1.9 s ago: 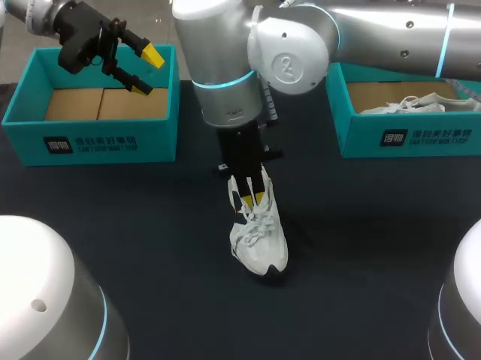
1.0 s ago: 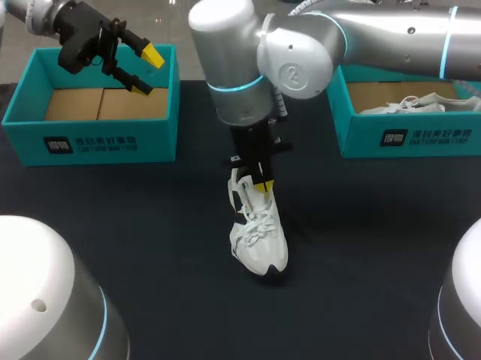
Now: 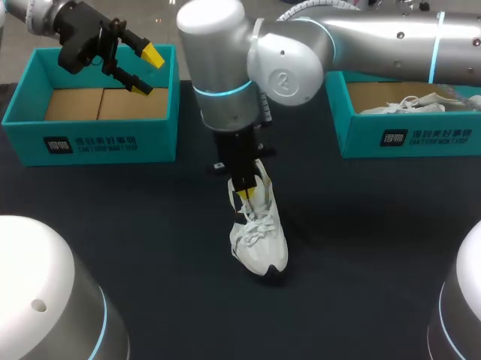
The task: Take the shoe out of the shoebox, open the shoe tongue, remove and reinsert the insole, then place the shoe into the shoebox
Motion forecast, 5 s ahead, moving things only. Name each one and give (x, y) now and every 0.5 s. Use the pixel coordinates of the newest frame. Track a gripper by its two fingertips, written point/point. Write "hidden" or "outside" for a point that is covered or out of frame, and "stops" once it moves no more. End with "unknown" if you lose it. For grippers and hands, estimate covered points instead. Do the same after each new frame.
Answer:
right gripper: (247, 202)/(250, 201) (255, 196)/(259, 195) (262, 193)/(266, 192) (264, 195)/(268, 194) (256, 189)/(260, 189) (245, 181)/(249, 179) (245, 167)/(249, 163) (247, 163)/(249, 156) (248, 170)/(247, 160) (249, 177)/(245, 163) (249, 178)/(246, 166)

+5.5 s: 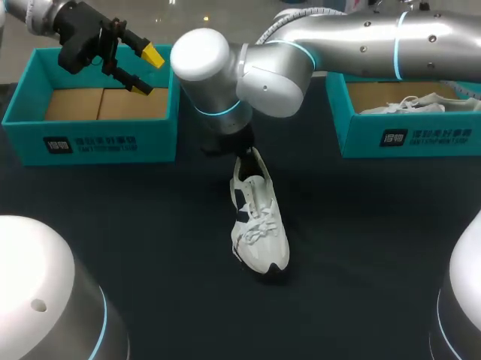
white sneaker: (259, 215) (264, 192) (264, 158) (262, 146) (262, 146) (299, 124) (321, 109) (329, 101) (350, 89) (365, 81) (366, 80)
right gripper: (250, 177)/(247, 168) (247, 154)/(244, 145) (243, 115)/(242, 106) (243, 99)/(241, 89) (243, 99)/(242, 89) (282, 81)/(280, 71) (306, 68)/(306, 59) (317, 59)/(319, 50) (341, 48)/(343, 39) (362, 40)/(364, 32) (362, 40)/(364, 32)

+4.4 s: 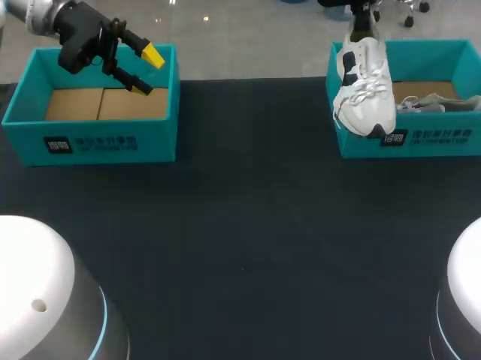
white sneaker: (365, 82) (366, 80) (377, 76) (404, 68) (431, 59) (434, 55) (437, 50) (437, 44) (425, 31) (418, 14) (417, 16)
right gripper: (362, 40)/(364, 32) (362, 40)/(364, 32) (372, 37)/(374, 29) (397, 29)/(399, 21) (422, 22)/(424, 13) (436, 19)/(439, 12) (449, 17)/(454, 10) (461, 15)/(467, 10) (466, 16)/(475, 14) (468, 12)/(477, 13) (468, 17)/(477, 19)

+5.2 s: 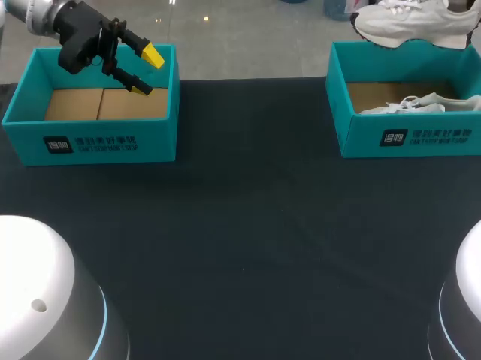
white sneaker: (417, 21) (414, 40) (411, 58) (407, 74) (405, 82) stops
left gripper: (162, 65)/(147, 94) (162, 65)/(147, 94) (162, 65)/(147, 94) (162, 65)/(147, 94) (162, 65)/(147, 94) (162, 65)/(147, 94) (162, 65)/(147, 94) (162, 65)/(147, 94) (162, 63)/(147, 93) (149, 33)/(138, 76) (153, 22)/(142, 70)
right gripper: (468, 21)/(477, 22) (467, 38)/(476, 40) (465, 56)/(474, 57) (460, 70)/(469, 71) (457, 80)/(466, 81) (448, 82)/(467, 87) (440, 71)/(479, 78) (447, 74)/(479, 86) (448, 79)/(479, 91) (439, 94)/(479, 103) (437, 104)/(479, 113)

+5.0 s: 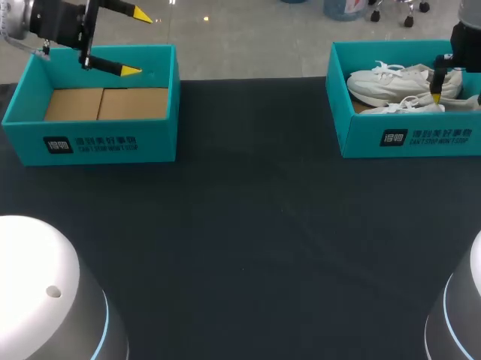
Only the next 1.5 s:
left gripper: (153, 22)/(142, 70) (152, 29)/(147, 73) (151, 35)/(151, 75) (150, 41)/(156, 77)
right gripper: (437, 104)/(479, 113) (436, 111)/(479, 118) (436, 117)/(479, 123) (435, 123)/(479, 128)

